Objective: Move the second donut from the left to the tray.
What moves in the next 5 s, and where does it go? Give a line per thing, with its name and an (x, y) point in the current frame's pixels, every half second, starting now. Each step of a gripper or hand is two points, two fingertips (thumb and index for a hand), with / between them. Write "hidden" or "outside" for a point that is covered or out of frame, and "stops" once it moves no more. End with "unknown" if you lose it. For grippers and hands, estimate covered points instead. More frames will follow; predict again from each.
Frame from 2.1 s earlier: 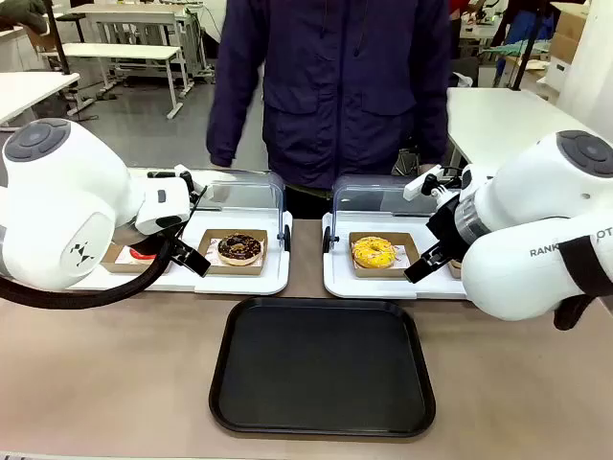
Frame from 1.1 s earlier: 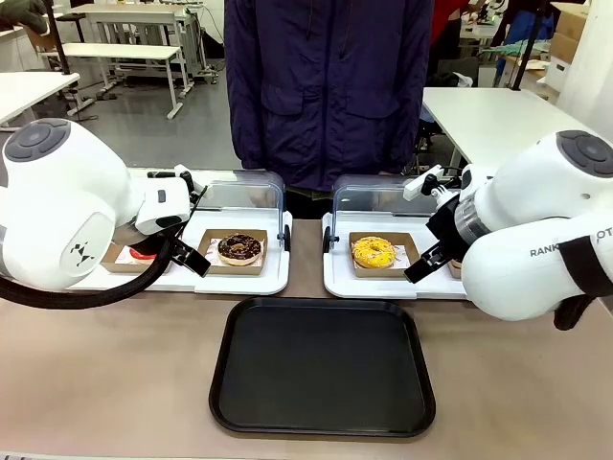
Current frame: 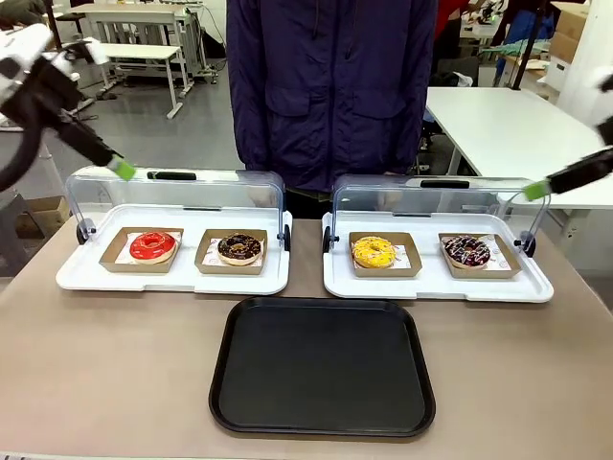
hand on the left: (267, 197)/(262, 206) (269, 197)/(264, 206) (269, 197)/(264, 206) (269, 197)/(264, 206) (269, 197)/(264, 206) (270, 197)/(265, 206) (270, 197)/(265, 206) (270, 197)/(265, 206) (270, 197)/(265, 206) (270, 197)/(265, 206) (272, 181)/(267, 193)
robot's left gripper: (133, 176)/(122, 162) (85, 190)/(94, 169) (82, 193)/(92, 173) (32, 185)/(53, 172) (17, 177)/(39, 164) (10, 176)/(34, 162) stops
robot's right gripper: (547, 184)/(522, 194) (585, 183)/(577, 196) (584, 187)/(573, 198) outside outside outside stops

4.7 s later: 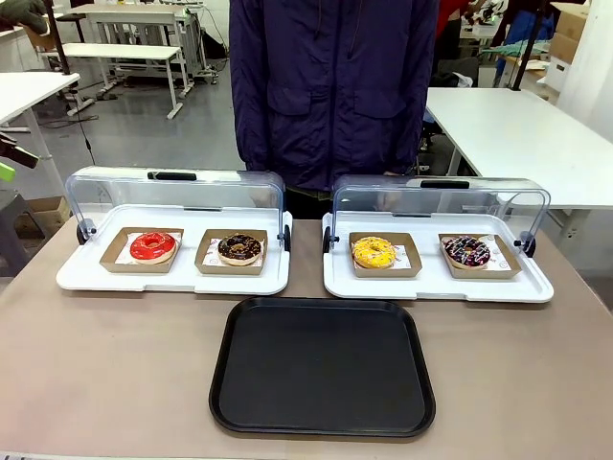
hand on the left: (270, 197)/(265, 206) (273, 170)/(268, 184) (248, 143)/(244, 165) (243, 149)/(239, 175) (243, 152)/(239, 179) (243, 153)/(239, 180) (242, 153)/(239, 180) (242, 153)/(239, 180) (241, 152)/(239, 179) (231, 152)/(239, 179) (226, 152)/(239, 179)
hand on the right: (384, 199)/(389, 209) (383, 199)/(388, 209) (381, 199)/(386, 209) (376, 199)/(380, 208) (367, 197)/(372, 207) (358, 196)/(363, 205) (366, 198)/(371, 208) (376, 200)/(381, 210) (381, 199)/(386, 209) stops
robot's left gripper: (10, 177)/(34, 163) (10, 177)/(34, 163) (10, 177)/(34, 163) (10, 177)/(34, 163) (10, 177)/(34, 163) (10, 177)/(34, 163) (10, 177)/(34, 163) (35, 169)/(59, 152) (91, 184)/(117, 161) (153, 237)/(169, 203) (161, 254)/(176, 219)

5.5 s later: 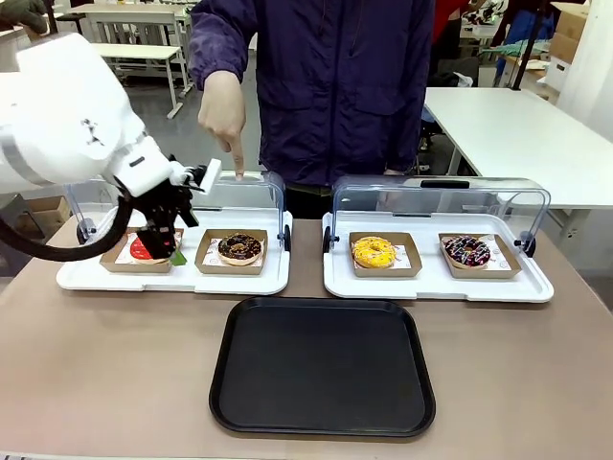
chocolate sprinkle donut in cardboard box: (233, 251) (233, 251) (233, 251) (233, 251) (234, 251) (236, 251) (237, 250) (237, 250) (236, 245) (235, 226) (233, 222)
hand on the left: (227, 151)/(239, 179) (228, 151)/(240, 179) (228, 151)/(240, 179) (228, 151)/(240, 179) (228, 151)/(240, 179) (228, 151)/(240, 179) (228, 151)/(240, 179) (228, 151)/(240, 179) (228, 151)/(240, 179) (228, 151)/(240, 180) (268, 163)/(264, 176)
robot's left gripper: (181, 262)/(196, 226) (198, 276)/(211, 244) (202, 276)/(213, 244) (201, 277)/(212, 246) (204, 279)/(214, 248) (211, 272)/(213, 264) (210, 273)/(212, 267) (209, 272)/(209, 271) (210, 269)/(210, 269) (207, 246)/(207, 245) (200, 245)/(201, 244)

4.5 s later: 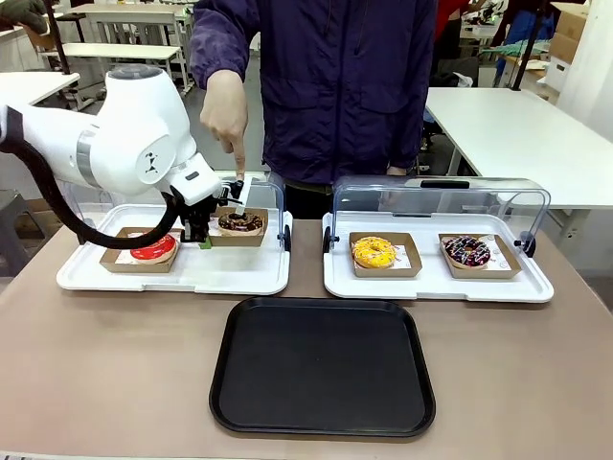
chocolate sprinkle donut in cardboard box: (235, 226) (233, 222) (230, 239) (251, 259) (299, 290) (325, 321) (325, 342) (324, 353) stops
hand on the left: (228, 151)/(240, 180) (268, 163)/(264, 176) (271, 184)/(267, 195) (273, 196)/(269, 206) stops
robot's left gripper: (207, 246)/(207, 245) (200, 245)/(201, 244) (192, 279)/(192, 278) (200, 280)/(201, 279) (274, 317)/(275, 316) (288, 353)/(288, 352) (289, 378)/(289, 377) (292, 390)/(292, 389) (288, 416)/(295, 365) (287, 392)/(291, 351) (277, 373)/(285, 321)

